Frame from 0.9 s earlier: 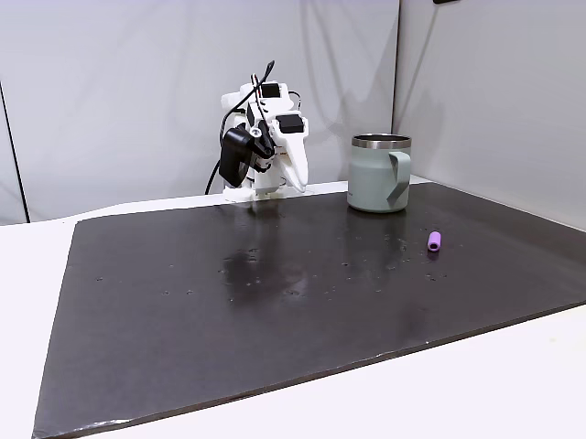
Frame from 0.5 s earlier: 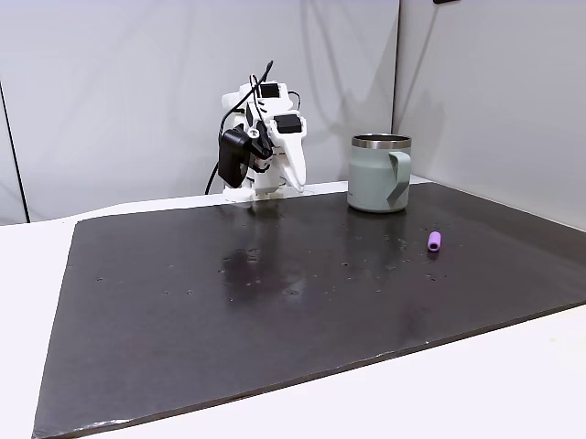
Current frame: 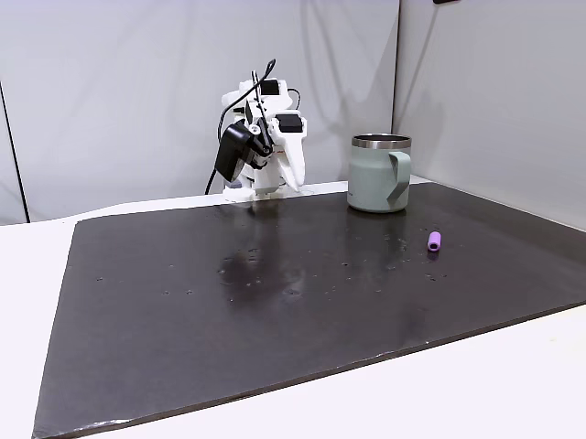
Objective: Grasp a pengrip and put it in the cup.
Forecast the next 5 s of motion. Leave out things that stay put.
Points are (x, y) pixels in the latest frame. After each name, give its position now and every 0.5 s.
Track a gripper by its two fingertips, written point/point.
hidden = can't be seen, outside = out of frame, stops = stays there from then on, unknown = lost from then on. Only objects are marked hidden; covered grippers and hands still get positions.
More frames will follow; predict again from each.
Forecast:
purple pen grip: (434, 241) (434, 241) (434, 241) (434, 241) (434, 241) (434, 241) (434, 241) (428, 240) (418, 216) (404, 156) (383, 99)
white robot gripper: (295, 190)/(299, 190) (323, 173)/(340, 166) (349, 170)/(376, 163) (370, 188)/(405, 191) (394, 204)/(434, 206) (405, 232)/(448, 236) (418, 244)/(464, 244) (419, 244)/(448, 244) (411, 219)/(427, 220) (396, 159)/(413, 159) (375, 101)/(390, 101)

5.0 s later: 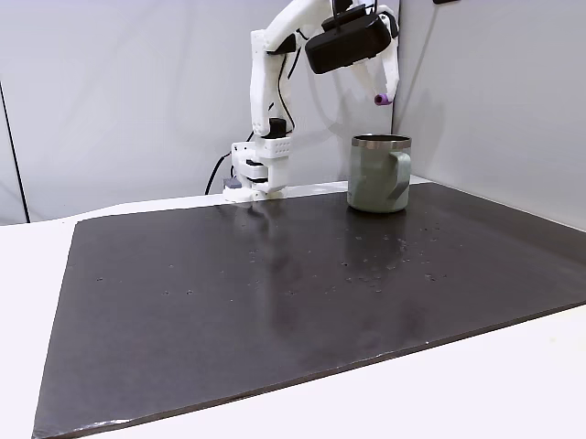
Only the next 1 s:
purple pen grip: (383, 99) (376, 113) hidden
white robot gripper: (375, 101)/(390, 101) (370, 116)/(385, 116) (372, 125)/(405, 118)

